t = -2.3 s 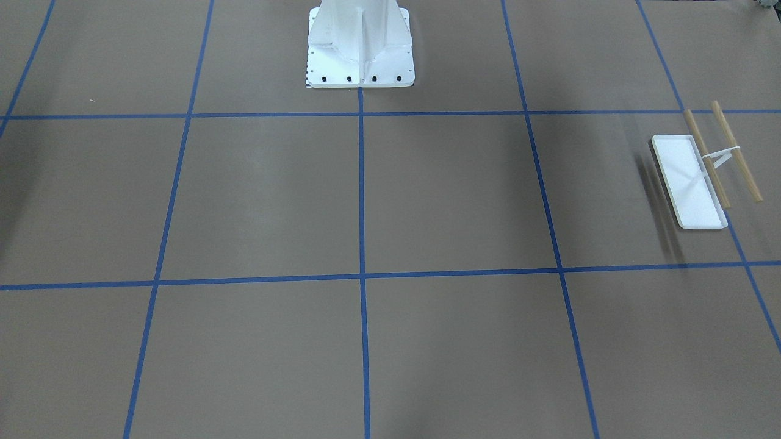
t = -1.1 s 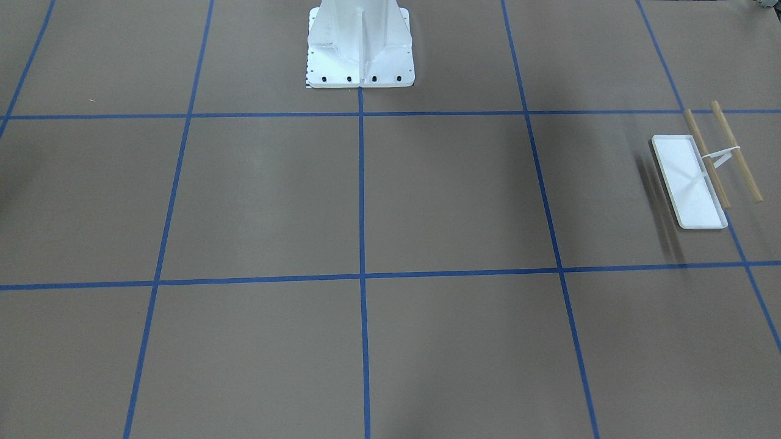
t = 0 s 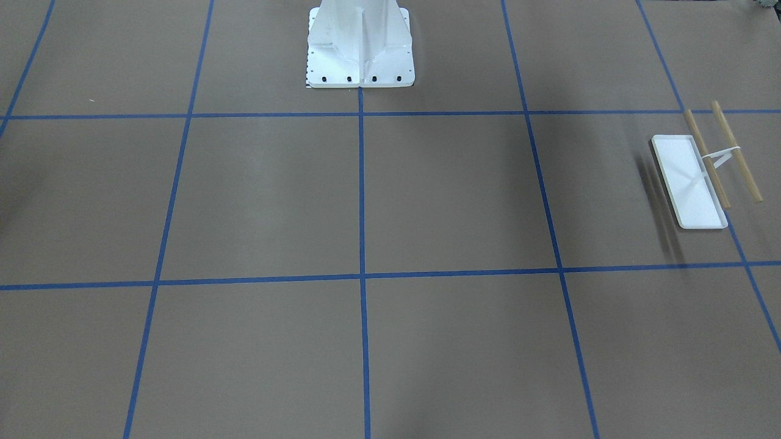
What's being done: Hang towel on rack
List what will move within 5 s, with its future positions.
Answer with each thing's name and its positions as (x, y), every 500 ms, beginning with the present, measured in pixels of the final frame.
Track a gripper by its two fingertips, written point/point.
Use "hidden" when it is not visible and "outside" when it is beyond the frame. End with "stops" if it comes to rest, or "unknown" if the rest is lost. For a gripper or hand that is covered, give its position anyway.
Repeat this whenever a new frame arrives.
robot's left gripper: outside outside outside outside outside outside outside outside outside outside (731, 181)/(712, 193)
robot's right gripper: outside outside outside outside outside outside outside outside outside outside (93, 197)/(93, 196)

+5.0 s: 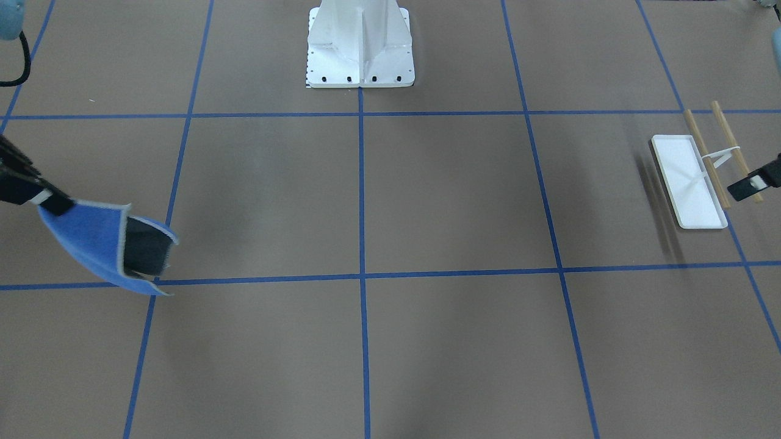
blue and grey towel: (112, 244) (220, 220) (312, 200) (361, 189) (387, 193) (396, 185) (405, 177) (409, 173) (409, 174) (419, 172) (446, 164)
robot's left gripper: (731, 181)/(712, 193) (666, 185)/(644, 194) (589, 170)/(572, 196) (508, 147)/(500, 186) (485, 126)/(481, 166) (468, 129)/(464, 167) (463, 127)/(458, 164) (453, 132)/(450, 159) (444, 138)/(442, 149) (444, 144)/(444, 144) (451, 140)/(451, 141)
robot's right gripper: (93, 197)/(93, 196) (216, 174)/(216, 173) (308, 152)/(307, 151) (374, 149)/(373, 148) (390, 145)/(389, 144) (403, 133)/(402, 133) (411, 126)/(410, 125) (417, 122)/(416, 121) (418, 121)/(417, 121) (418, 121)/(417, 121) (387, 117)/(374, 108)

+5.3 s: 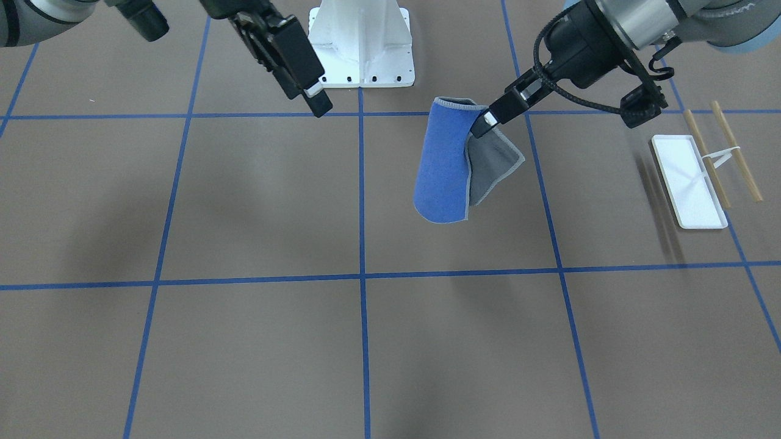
blue and grey towel: (461, 160) (519, 155) (585, 155) (655, 161) (708, 163) (715, 158) (718, 151) (719, 144) (723, 144) (728, 148) (733, 152)
robot's left gripper: (475, 132)/(475, 132) (533, 127)/(532, 127) (610, 124)/(610, 124) (681, 121)/(680, 121) (736, 132)/(736, 132) (746, 127)/(745, 127) (737, 110)/(737, 110) (752, 106)/(752, 105) (765, 116)/(764, 116) (780, 125)/(780, 125) outside
robot's right gripper: (321, 112)/(298, 97) (266, 130)/(238, 110) (168, 173)/(128, 158) (105, 185)/(56, 174) (96, 186)/(46, 176) (97, 185)/(47, 175) (98, 184)/(47, 174) (98, 183)/(48, 173) (102, 180)/(52, 170) stops

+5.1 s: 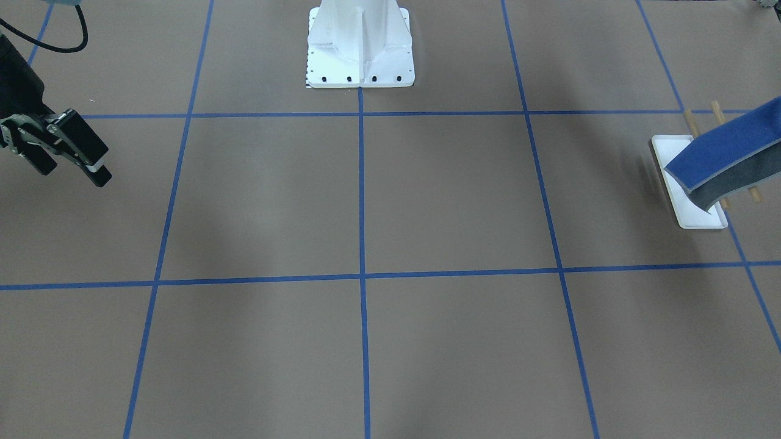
blue and grey towel: (735, 154) (726, 160) (718, 165) stops
robot's right gripper: (104, 181)/(54, 170) (104, 180)/(54, 170) (104, 180)/(54, 170) (83, 183)/(32, 172) (7, 193)/outside outside outside outside outside stops

